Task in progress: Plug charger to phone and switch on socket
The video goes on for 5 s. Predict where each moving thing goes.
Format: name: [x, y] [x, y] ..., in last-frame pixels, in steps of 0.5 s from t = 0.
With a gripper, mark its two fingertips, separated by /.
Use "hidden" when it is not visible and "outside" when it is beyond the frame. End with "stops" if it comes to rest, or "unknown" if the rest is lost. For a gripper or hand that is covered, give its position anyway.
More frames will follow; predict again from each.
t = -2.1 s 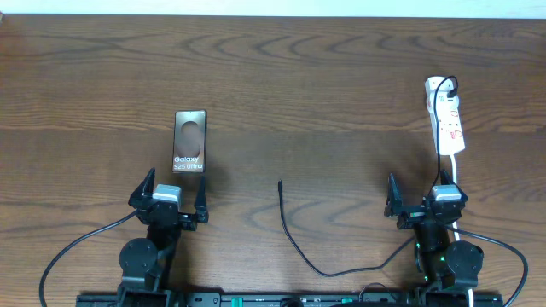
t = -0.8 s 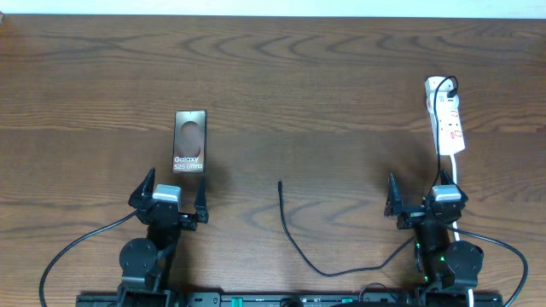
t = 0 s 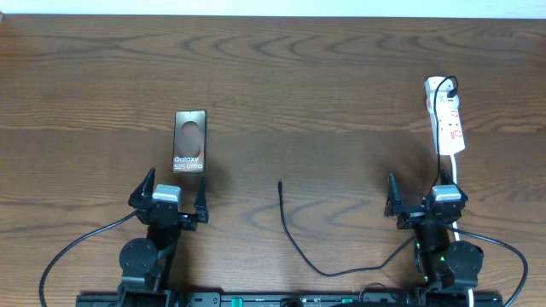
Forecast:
robot's left gripper: [159, 171]/[203, 179] [159, 171]/[203, 179] [154, 160]/[200, 169] [149, 76]/[199, 85] [172, 82]/[211, 86] [171, 84]/[213, 89] [169, 111]/[210, 113] [165, 127]/[205, 124] [167, 134]/[206, 133] [168, 135]/[206, 135] [172, 144]/[208, 145]

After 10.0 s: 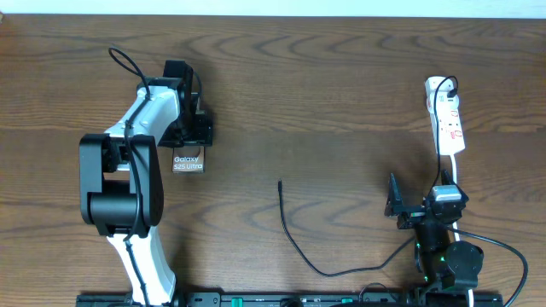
Galaxy smartphone: [189, 142] [189, 142] [189, 142] [189, 142] [189, 142] [187, 133] [186, 119] [196, 102] [206, 97] [199, 93] [199, 93]
robot's left gripper: [177, 143]/[206, 144] [177, 143]/[205, 144] [179, 144]/[204, 144] [179, 144]/[204, 144] [179, 144]/[204, 144] [178, 143]/[204, 144] [168, 115]/[197, 115] [187, 108]/[214, 101] [202, 109]/[208, 79] [201, 107]/[197, 72] [201, 107]/[198, 72]

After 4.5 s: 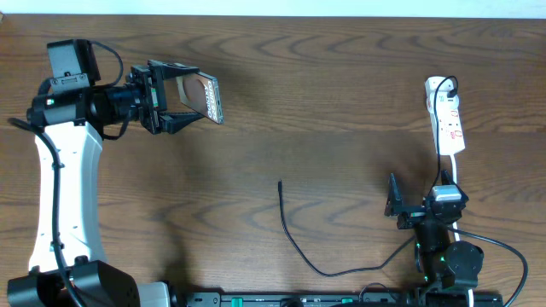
Galaxy smartphone: [199, 93] [199, 93] [200, 93] [200, 93] [200, 93] [190, 100] [173, 115] [176, 123] [191, 124] [200, 125] [206, 126]
robot's left gripper: [201, 107]/[197, 72] [201, 107]/[198, 72] [202, 107]/[198, 72] [205, 106]/[200, 70] [205, 106]/[200, 70] [193, 109]/[191, 75] [164, 128]/[165, 96] [175, 136]/[178, 105] [189, 137]/[193, 106] [204, 139]/[207, 108] [205, 140]/[207, 108]
robot's right gripper: [393, 175]/[440, 171] [393, 175]/[440, 171] [393, 175]/[440, 171] [393, 175]/[439, 172] [380, 172]/[421, 162] [343, 94]/[351, 73] [286, 90]/[291, 99] [233, 119]/[243, 121] [220, 127]/[231, 128] [210, 130]/[221, 131] [211, 128]/[218, 130]

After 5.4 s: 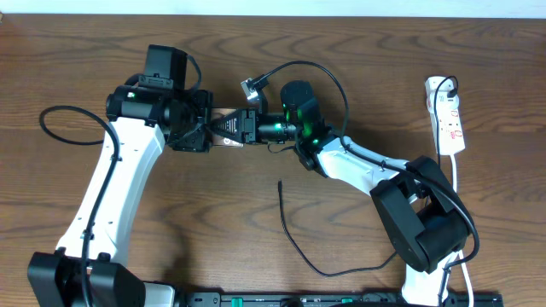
Galaxy smartphone: [208, 126] [210, 126] [211, 127] [210, 127] [210, 127] [211, 128] [234, 119] [277, 94] [259, 88] [237, 83] [223, 82]
robot's left gripper: [209, 140]/[212, 109] [210, 140]/[213, 108] [210, 140]/[213, 109] [210, 140]/[213, 109] [210, 141]/[213, 109] [209, 146]/[214, 104] [208, 140]/[219, 98] [186, 115]/[201, 78] [199, 96]/[206, 64] [201, 90]/[203, 57] [206, 90]/[206, 56]
robot's right gripper: [211, 128]/[218, 130] [212, 128]/[216, 129] [213, 129]/[215, 129] [213, 129]/[214, 129] [213, 129]/[214, 129] [215, 129]/[215, 129] [244, 118]/[245, 118] [284, 94]/[284, 95] [266, 72]/[266, 73] [246, 80]/[246, 81] [226, 87]/[226, 88]

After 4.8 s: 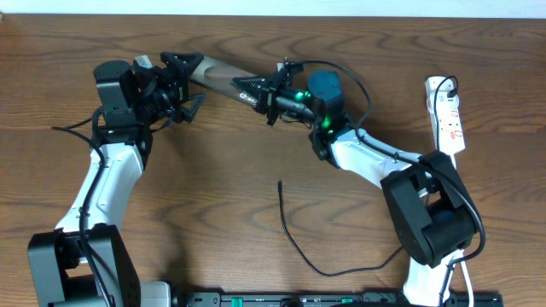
Galaxy smartphone: [224, 80] [220, 84] [217, 87] [214, 88] [212, 88] [211, 89] [211, 93] [183, 98] [135, 105] [139, 111] [141, 115]
robot's left gripper: [201, 90]/[201, 56] [207, 89]/[208, 55] [207, 84]/[208, 57] [201, 76]/[202, 69] [202, 75]/[202, 71] [201, 74]/[201, 73] [201, 76]/[201, 74] [156, 79]/[156, 78] [122, 86]/[122, 85] [128, 88]/[128, 87] [133, 91]/[132, 90]
robot's right gripper: [232, 84]/[232, 85] [221, 90]/[221, 91] [220, 89]/[220, 90] [219, 90]/[219, 91] [216, 92]/[216, 93] [216, 92]/[216, 93] [215, 74]/[215, 107] [226, 70]/[226, 103] [239, 85]/[249, 111] [259, 102]/[293, 118] [254, 159]/[293, 161]

